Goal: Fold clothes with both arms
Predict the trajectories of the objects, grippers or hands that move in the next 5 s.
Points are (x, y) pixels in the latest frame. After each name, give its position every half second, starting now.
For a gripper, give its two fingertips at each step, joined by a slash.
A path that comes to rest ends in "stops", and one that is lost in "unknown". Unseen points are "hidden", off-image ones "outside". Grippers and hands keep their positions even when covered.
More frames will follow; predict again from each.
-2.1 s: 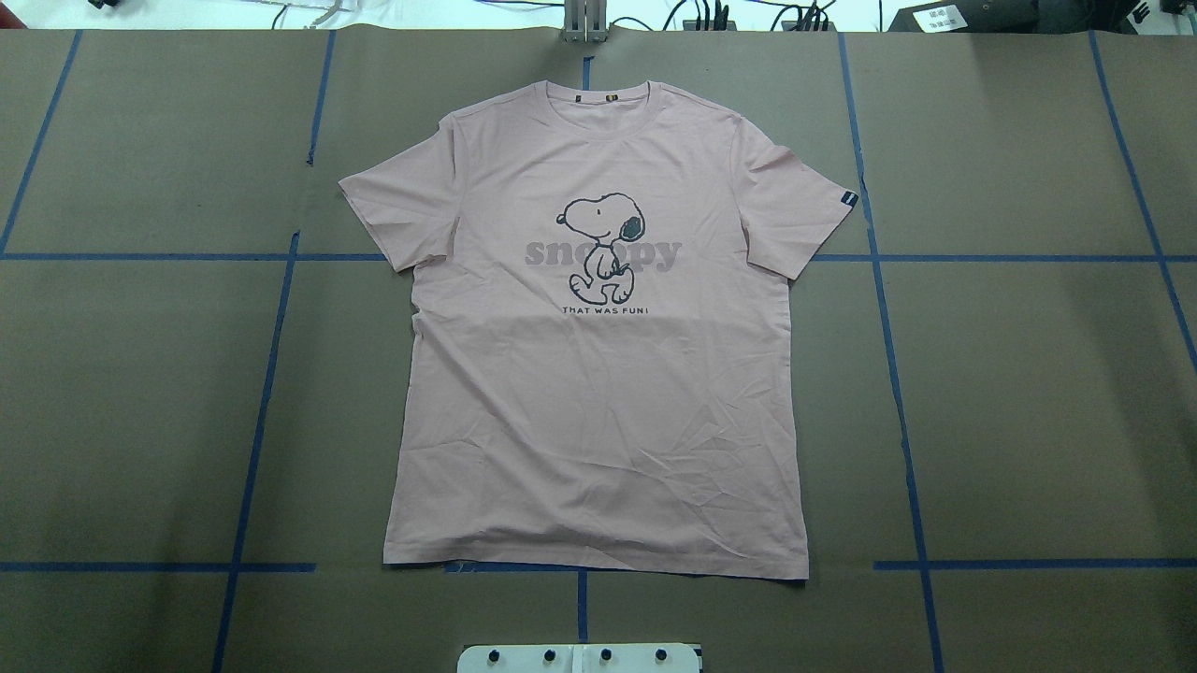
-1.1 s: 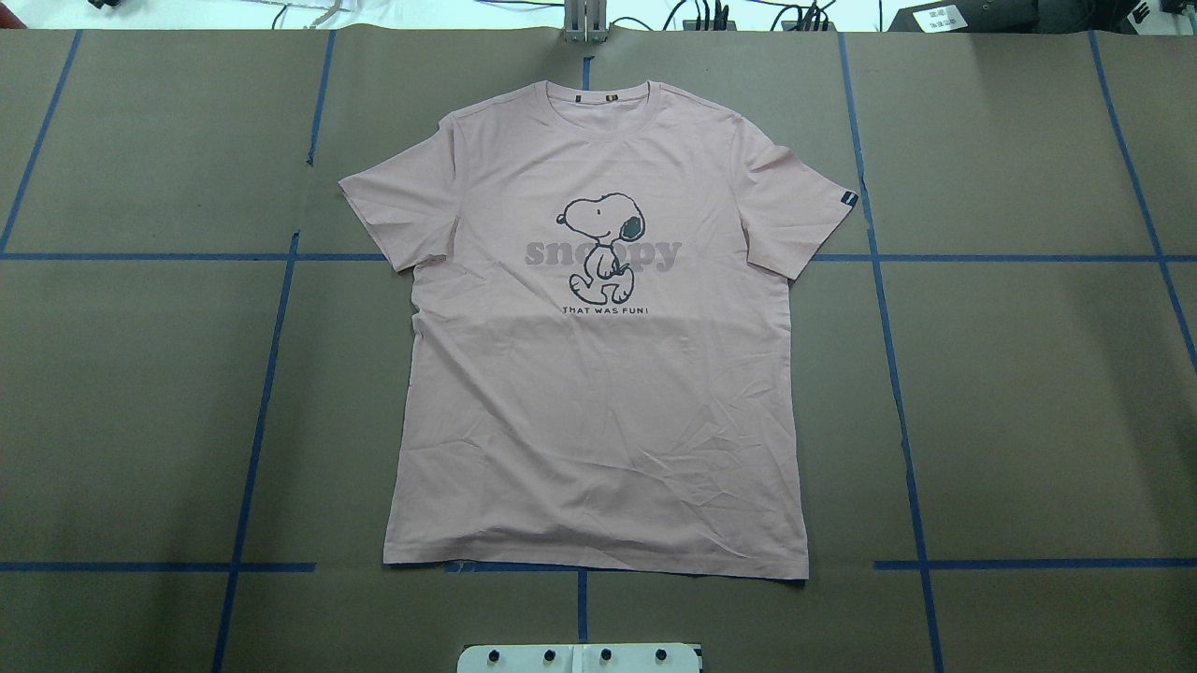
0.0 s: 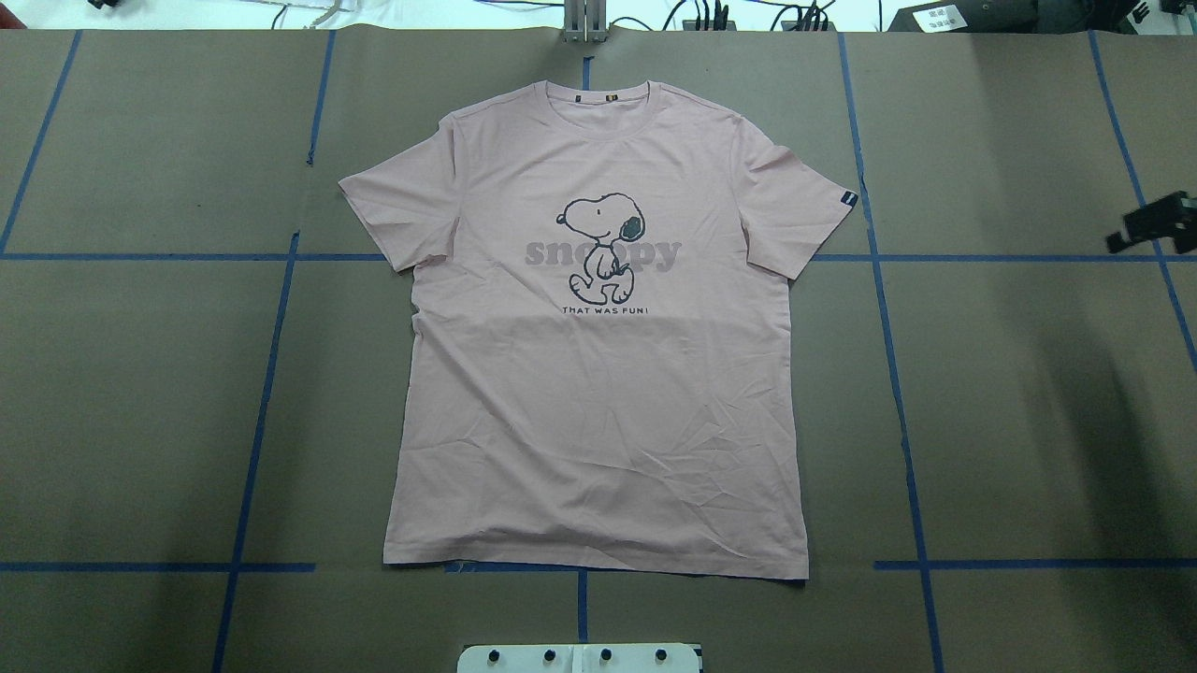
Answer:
robot's left gripper: outside outside outside outside outside outside outside outside outside outside (7, 178)/(72, 169)
robot's right gripper: (1080, 240)/(1141, 243) (878, 174)/(936, 189) (828, 171)/(878, 188) (826, 183)/(867, 196) (835, 189)/(863, 198) (847, 194)/(850, 195) (808, 171)/(810, 171) (740, 167)/(741, 168) (733, 165)/(736, 166) (731, 126)/(765, 131) (789, 112)/(854, 126)

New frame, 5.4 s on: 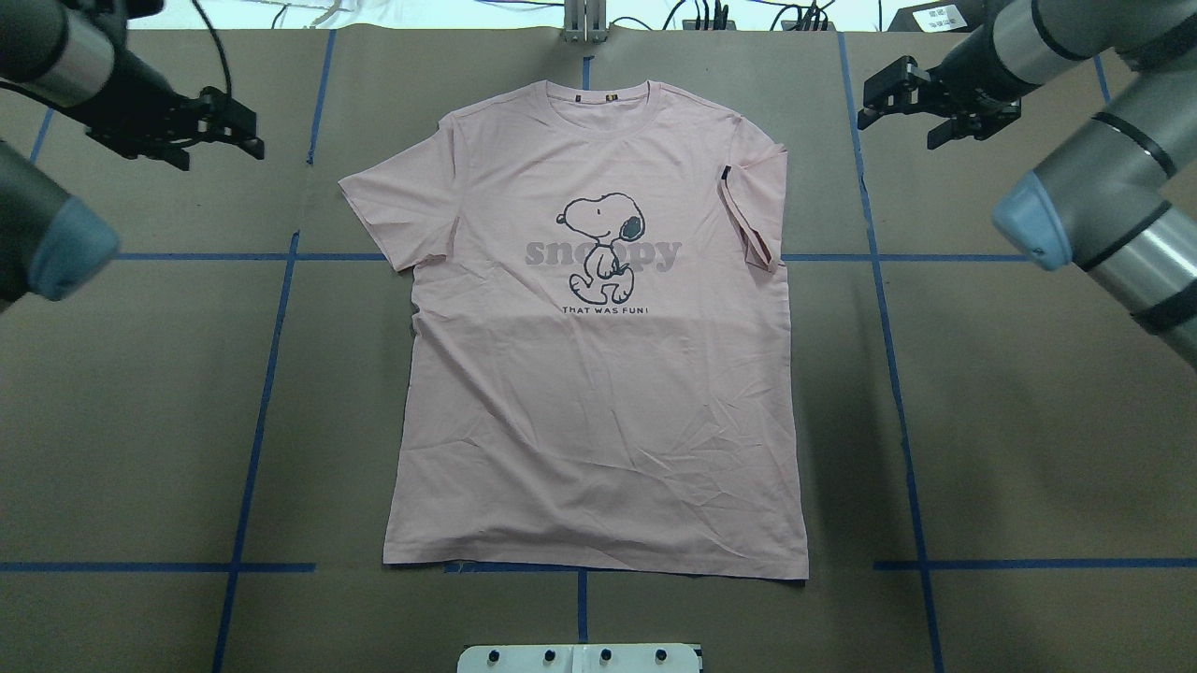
robot's left gripper: (189, 165)/(258, 155) (320, 166)/(378, 157) (343, 180)/(389, 175) (333, 191)/(372, 187) (358, 185)/(361, 185) (398, 160)/(398, 159) (461, 166)/(461, 166) (483, 165)/(485, 165) (480, 173)/(515, 163) (424, 238)/(471, 224) (403, 270)/(452, 255)
robot's right gripper: (862, 125)/(926, 144) (927, 168)/(991, 187) (940, 177)/(1004, 196) (937, 173)/(1001, 191) (936, 171)/(1000, 189) (935, 170)/(999, 188) (935, 171)/(999, 189) (935, 172)/(1000, 190) (917, 180)/(982, 202) (813, 283)/(877, 321) (747, 468)/(809, 511)

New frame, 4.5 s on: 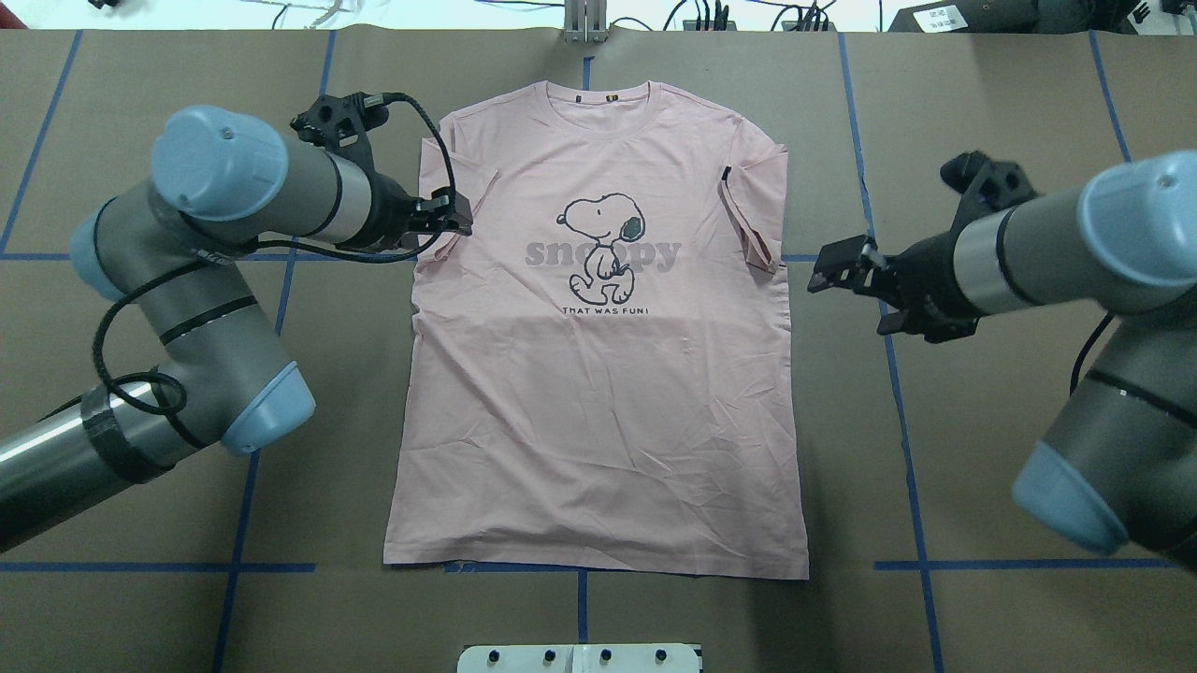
robot's left gripper: (422, 242)/(469, 227) (402, 270)/(452, 255) (400, 272)/(453, 256) (400, 273)/(454, 255) (400, 274)/(454, 255) (397, 273)/(451, 252) (405, 370)/(457, 340) (385, 506)/(437, 470) (388, 572)/(438, 535) (390, 571)/(426, 544) (404, 558)/(411, 553)
robot's right gripper: (807, 294)/(871, 332) (746, 477)/(807, 520) (746, 543)/(801, 585) (767, 546)/(818, 585) (780, 551)/(814, 576) (791, 562)/(792, 563) (784, 559)/(785, 559) (785, 551)/(786, 551) stops

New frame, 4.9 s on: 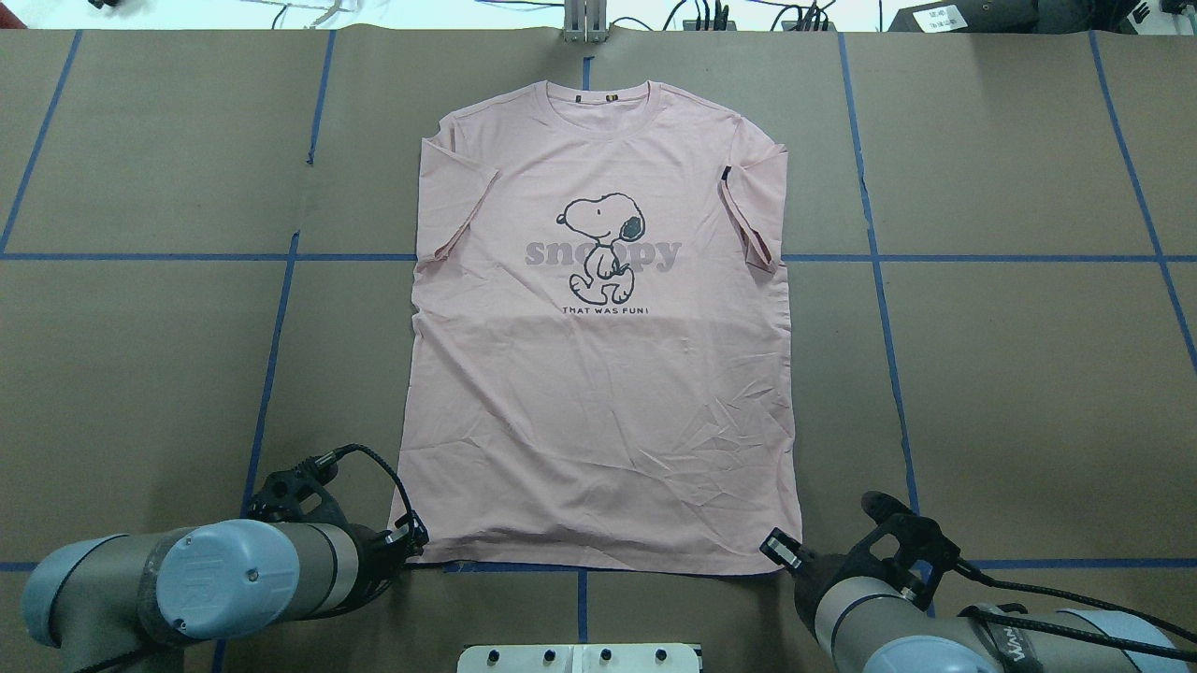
pink Snoopy T-shirt: (600, 335) (603, 346) (606, 393) (601, 327) (602, 294) (598, 263) stops
robot's left gripper: (400, 561)/(414, 550) (409, 570)/(410, 569) (398, 611)/(399, 609) (440, 424)/(441, 423) (399, 252)/(400, 251) (393, 164)/(394, 164) (413, 155)/(414, 154) (422, 156)/(423, 155) (425, 163)/(435, 157) (423, 157)/(451, 139) (410, 160)/(438, 141)
robot's right gripper: (791, 548)/(791, 549) (805, 559)/(806, 559) (843, 559)/(843, 560) (801, 395)/(801, 395) (819, 258)/(819, 258) (808, 186)/(809, 186) (785, 181)/(785, 181) (771, 181)/(771, 181) (760, 178)/(775, 185) (740, 190)/(788, 216) (748, 281)/(801, 314)

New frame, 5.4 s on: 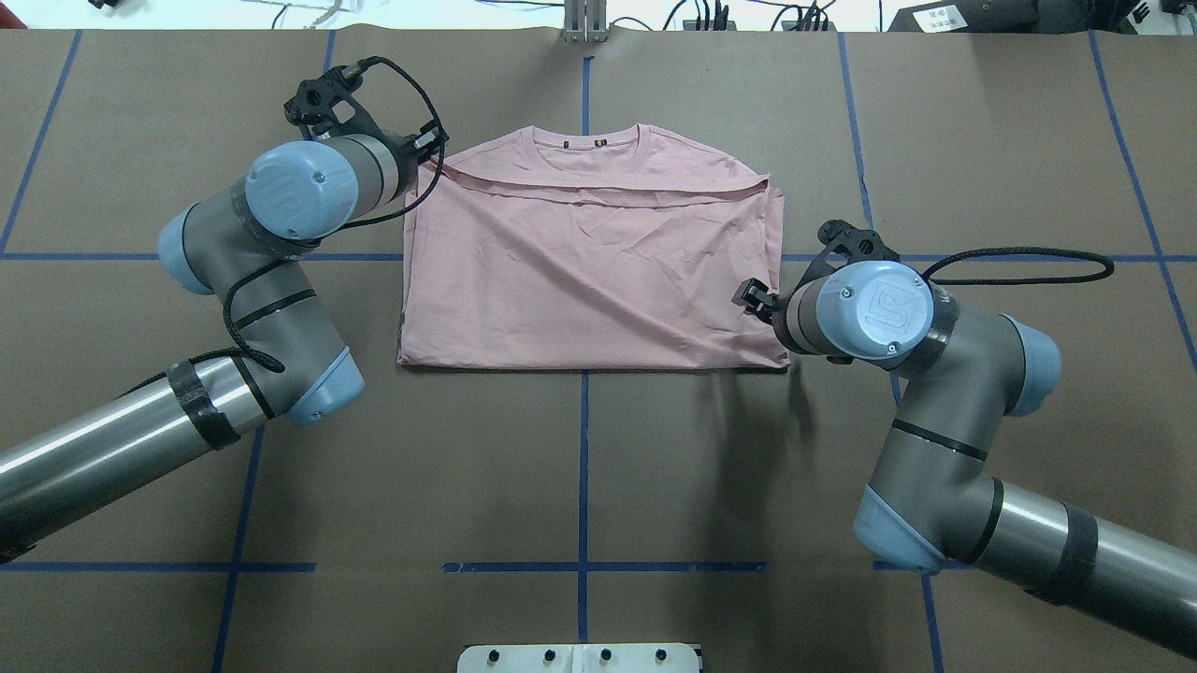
pink Snoopy T-shirt: (593, 256) (592, 257) (591, 258) (617, 309) (649, 373) (679, 434) (679, 434) (679, 434) (679, 434) (677, 432) (660, 419)
robot's left gripper: (412, 162)/(440, 143) (414, 163)/(441, 143) (415, 161)/(444, 141) (422, 158)/(450, 138) (447, 173)/(476, 152) (447, 246)/(477, 222) (439, 383)/(479, 356) (435, 429)/(477, 404) (436, 424)/(472, 403) (454, 399)/(455, 399) (435, 329)/(436, 329)
robot's right gripper: (751, 312)/(803, 345) (754, 332)/(797, 358) (772, 352)/(777, 355) (794, 414)/(795, 415) (781, 580)/(783, 581) (787, 640)/(803, 649) (783, 504)/(844, 551) (792, 440)/(858, 494) stops

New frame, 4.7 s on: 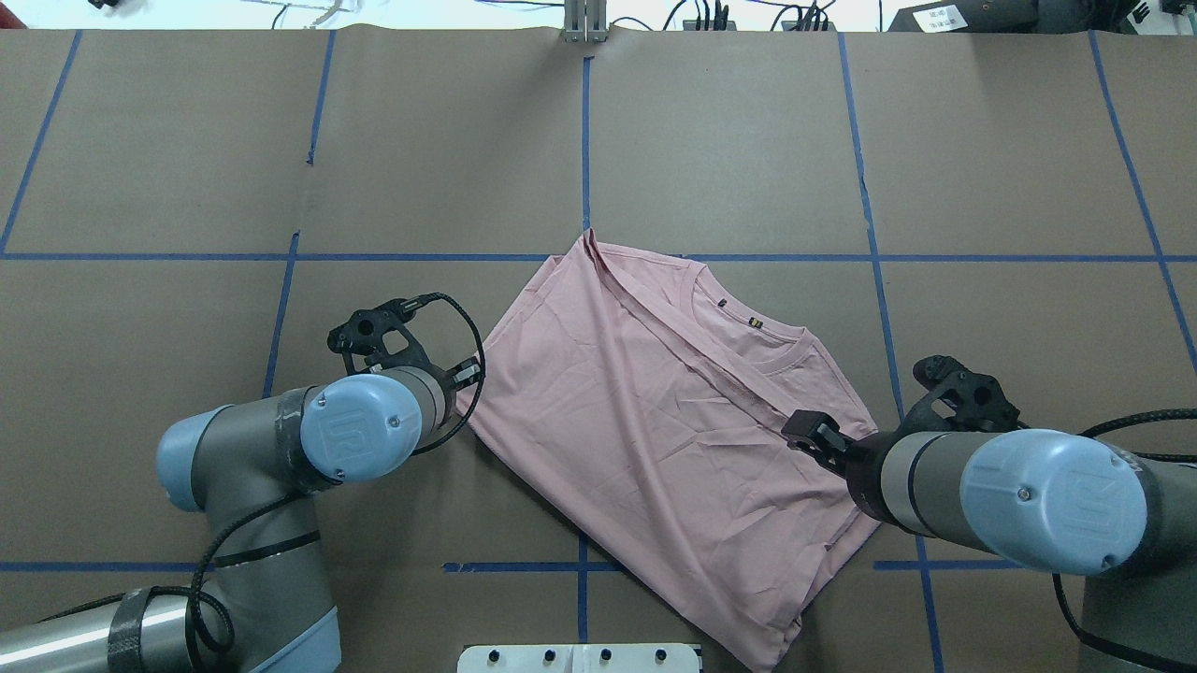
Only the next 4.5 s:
pink Snoopy T-shirt: (677, 432) (652, 413) (603, 345) (590, 330) stops
robot's left gripper: (450, 383)/(450, 383) (437, 288)/(437, 287) (467, 154)/(467, 154) (457, 136)/(465, 131) (424, 157)/(446, 142) (425, 158)/(447, 143) (426, 157)/(448, 142) (427, 156)/(449, 141) (433, 222)/(456, 202) (437, 417)/(468, 390)
robot's right gripper: (794, 440)/(860, 493) (794, 440)/(860, 492) (792, 440)/(857, 492) (725, 428)/(788, 479) (660, 431)/(718, 478) (664, 444)/(716, 484) (676, 457)/(707, 480) (690, 470)/(691, 471) stops

